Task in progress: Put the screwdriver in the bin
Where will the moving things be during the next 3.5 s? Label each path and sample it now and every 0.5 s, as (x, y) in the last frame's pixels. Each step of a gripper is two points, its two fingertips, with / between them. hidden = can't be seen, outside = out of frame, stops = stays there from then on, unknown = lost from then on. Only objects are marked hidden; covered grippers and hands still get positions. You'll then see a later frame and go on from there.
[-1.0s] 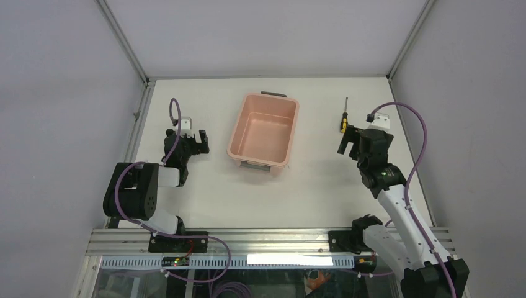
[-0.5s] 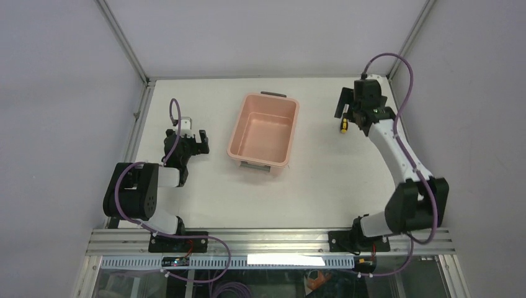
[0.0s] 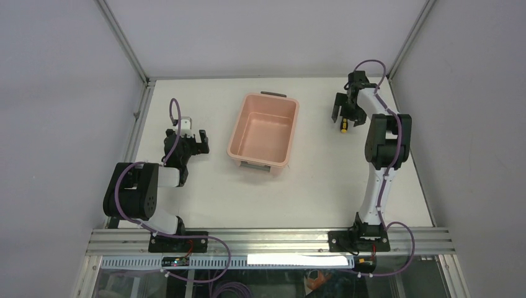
black and yellow screwdriver: (344, 116) (347, 114) (360, 94) (293, 82) (264, 125) (266, 142) stops
right gripper: (334, 121)/(357, 125) (343, 123)/(349, 124) (354, 103)/(361, 105) (293, 101)/(301, 99) (266, 141)/(273, 139) (262, 150)/(276, 146) (275, 128)/(309, 123) (316, 91)/(362, 94)

